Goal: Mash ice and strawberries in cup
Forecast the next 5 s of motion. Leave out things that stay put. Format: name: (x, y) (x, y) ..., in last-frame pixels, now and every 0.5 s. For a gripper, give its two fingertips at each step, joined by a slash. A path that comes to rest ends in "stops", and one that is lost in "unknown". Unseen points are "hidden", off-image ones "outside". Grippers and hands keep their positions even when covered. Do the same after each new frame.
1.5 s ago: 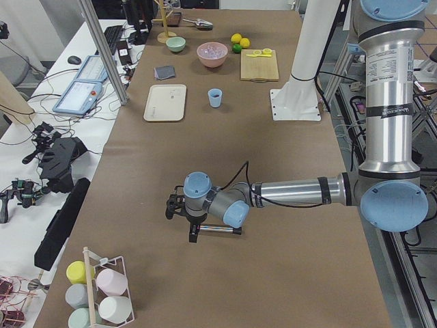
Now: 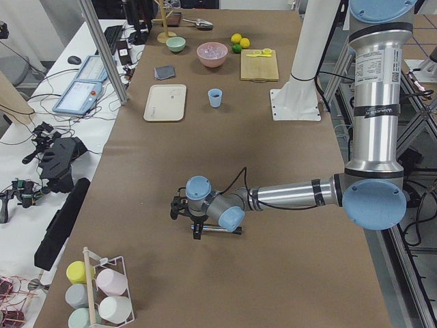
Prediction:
steel muddler with black tip: (216, 228) (216, 228) (216, 228) (216, 227) (216, 227) (206, 206) (190, 173) (196, 138) (201, 105) hidden hidden
robot's left gripper: (198, 236)/(201, 217) (199, 238)/(202, 220) (200, 237)/(203, 221) (200, 236)/(203, 223) (201, 231)/(203, 225) (193, 219)/(195, 213) (174, 175)/(177, 169) (169, 125)/(172, 121) (190, 97)/(194, 94) (198, 79)/(202, 76) (210, 66)/(214, 63)
robot's right gripper: (201, 7)/(202, 1) (201, 7)/(202, 0) (201, 7)/(202, 0) (201, 7)/(202, 0) (201, 7)/(202, 0) (201, 6)/outside (202, 3)/outside outside outside stops

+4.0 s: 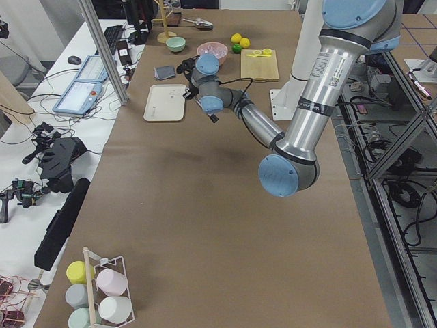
steel muddler with black tip: (201, 105) hidden hidden hidden (219, 61) (213, 61) (211, 66) (214, 70) (216, 68) (214, 70) (212, 72)
robot's left gripper: (190, 99)/(194, 95) (197, 79)/(202, 76) (209, 67)/(213, 64) (212, 56)/(216, 53) (212, 52)/(217, 48) (203, 52)/(207, 48) (202, 59)/(205, 56) (208, 62)/(211, 59) (210, 58)/(213, 55) (209, 59)/(212, 56) (206, 61)/(210, 58)

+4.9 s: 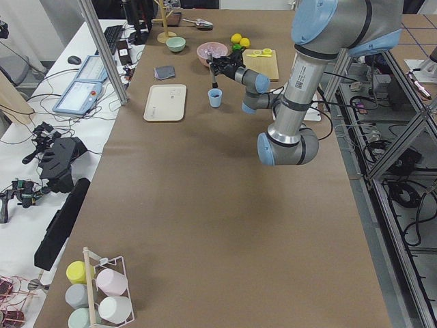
steel muddler with black tip: (212, 71) (212, 75) (211, 79) (211, 83) (210, 78) (210, 72) (210, 72) (210, 77) (210, 83) (206, 75) (201, 63)
robot's left gripper: (207, 61)/(210, 58) (205, 62)/(208, 59) (204, 67)/(207, 65) (204, 73)/(207, 70) (204, 74)/(207, 71) (203, 64)/(206, 61) (204, 61)/(207, 58) (203, 67)/(206, 65) (203, 74)/(206, 72) (203, 73)/(206, 70) (198, 55)/(201, 53)

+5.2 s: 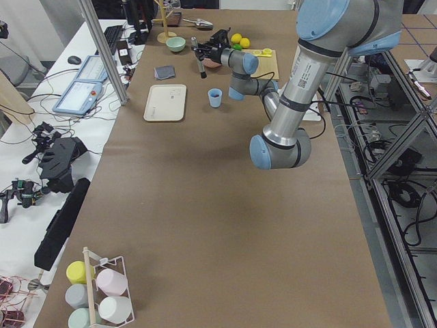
steel muddler with black tip: (199, 58) (185, 99) (170, 139) (179, 178) (202, 210) (199, 210) (197, 211) (194, 213) stops
robot's left gripper: (191, 49)/(195, 46) (162, 67)/(166, 65) (141, 123)/(145, 119) (165, 184)/(168, 179) (187, 212)/(188, 206) (189, 210)/(190, 204) (180, 219)/(181, 213) (180, 224)/(182, 218) (177, 218)/(178, 212) (180, 213)/(181, 208) (180, 214)/(181, 208)

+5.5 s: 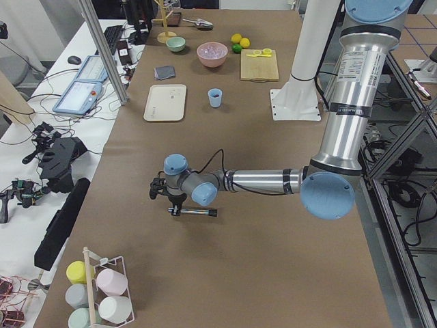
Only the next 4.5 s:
robot's left gripper: (178, 215)/(179, 210) (176, 220)/(180, 206) (159, 215)/(164, 197) (138, 208)/(145, 187) (134, 211)/(142, 189) (132, 219)/(143, 196) (143, 217)/(154, 194) (150, 225)/(160, 202) (152, 228)/(162, 205) (155, 231)/(164, 208)
robot's right gripper: outside outside outside outside (211, 1)/outside (213, 2)/outside (216, 7)/(217, 0) stops

